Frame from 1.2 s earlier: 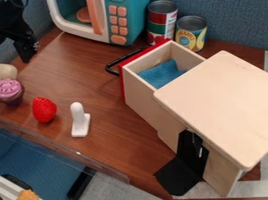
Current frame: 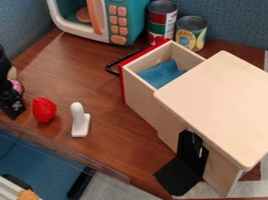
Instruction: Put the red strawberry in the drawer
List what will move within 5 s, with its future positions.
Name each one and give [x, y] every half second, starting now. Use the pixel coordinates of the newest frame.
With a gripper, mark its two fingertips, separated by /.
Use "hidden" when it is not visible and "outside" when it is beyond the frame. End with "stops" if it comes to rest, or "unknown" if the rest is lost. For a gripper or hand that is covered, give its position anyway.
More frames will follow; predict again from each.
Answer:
red strawberry: [44, 110] [44, 110] [43, 109] [41, 107] [39, 104] [44, 84] [73, 67] [129, 58] [143, 62] [157, 66] [172, 70]
black robot gripper: [14, 118]/[0, 100] [26, 122]/[7, 105] [35, 122]/[13, 107] [38, 120]/[17, 107] [41, 117]/[22, 106] [48, 99]/[26, 82] [77, 84]/[55, 63] [131, 75]/[110, 53] [146, 76]/[124, 53] [161, 76]/[139, 53] [176, 77]/[153, 54]

